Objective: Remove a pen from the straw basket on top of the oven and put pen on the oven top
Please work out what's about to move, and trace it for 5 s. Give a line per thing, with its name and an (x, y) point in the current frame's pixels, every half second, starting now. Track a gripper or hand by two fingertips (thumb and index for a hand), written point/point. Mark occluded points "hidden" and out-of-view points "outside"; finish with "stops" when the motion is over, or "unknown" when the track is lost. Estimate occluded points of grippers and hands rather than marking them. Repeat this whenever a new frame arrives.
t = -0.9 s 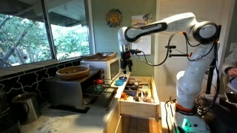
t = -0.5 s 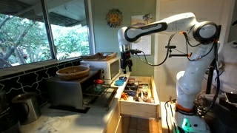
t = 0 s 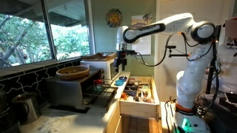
dark pen: (76, 71) (76, 71) (76, 71) (76, 71) (76, 71) (76, 71) (76, 71) (76, 71) (77, 71) (78, 63) (88, 58)
human hand: outside (220, 62)/(221, 65) (224, 63)/(227, 65) (232, 68)/(235, 71) (235, 68)/(236, 71) (236, 69)/(236, 72) (236, 73)/(236, 76) (236, 73)/(236, 76) (234, 64)/(236, 67) (224, 58)/(228, 62) (222, 59)/(224, 61)
gripper: (124, 70)/(118, 72) (105, 65)/(97, 65) (100, 59)/(93, 60) (93, 61)/(86, 63) (83, 63)/(76, 65) (81, 66)/(74, 68) (81, 72)/(74, 73) (80, 74)/(76, 75) (79, 73)/(78, 73) (78, 64)/(77, 64) (90, 57)/(89, 57)

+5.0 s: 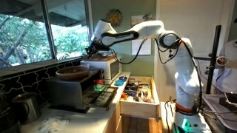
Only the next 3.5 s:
dark pen: (88, 58) (100, 62) (100, 63) (98, 64) (94, 67) (92, 70) (91, 72) (91, 73)
human hand: (222, 59)/(224, 61) (217, 66)/(218, 69) (220, 69)/(223, 72) (223, 71)/(227, 74) (226, 72)/(230, 75) (227, 73)/(231, 76) (226, 68)/(229, 71) (226, 56)/(230, 56)
gripper: (90, 57)/(89, 57) (102, 62)/(100, 62) (101, 64)/(100, 64) (98, 63)/(97, 63) (94, 66)/(93, 66) (93, 68)/(92, 68) (94, 69)/(90, 68) (97, 64)/(88, 61)

